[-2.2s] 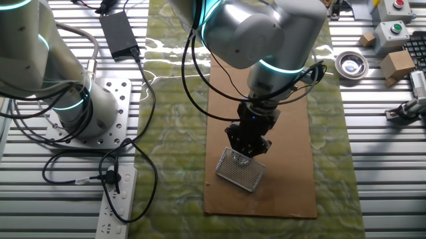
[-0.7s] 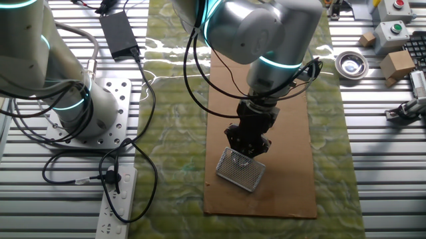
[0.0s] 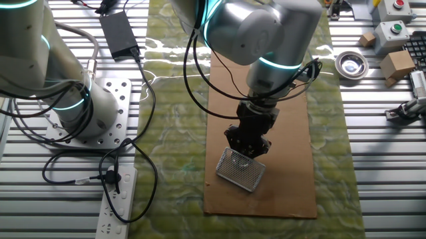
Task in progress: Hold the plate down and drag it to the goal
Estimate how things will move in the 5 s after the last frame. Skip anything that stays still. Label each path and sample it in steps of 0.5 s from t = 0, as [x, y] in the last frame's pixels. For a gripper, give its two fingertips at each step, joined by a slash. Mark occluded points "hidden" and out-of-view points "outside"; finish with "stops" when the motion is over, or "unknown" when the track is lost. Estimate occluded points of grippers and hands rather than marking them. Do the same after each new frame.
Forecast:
gripper: [239, 165]/[239, 165] [241, 165]/[241, 165] [241, 166]/[241, 166] [244, 165]/[244, 165] [246, 164]/[246, 164] [247, 162]/[247, 162] [250, 153]/[250, 153] [251, 152]/[251, 152] [252, 148]/[252, 148] stops

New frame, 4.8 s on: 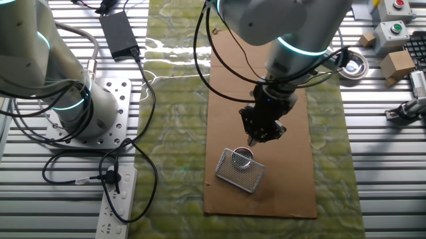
gripper: [251, 145]/[251, 145] [249, 146]/[249, 146] [247, 149]/[247, 149] [247, 151]/[247, 151] [245, 155]/[245, 155] [243, 161]/[243, 161] stops

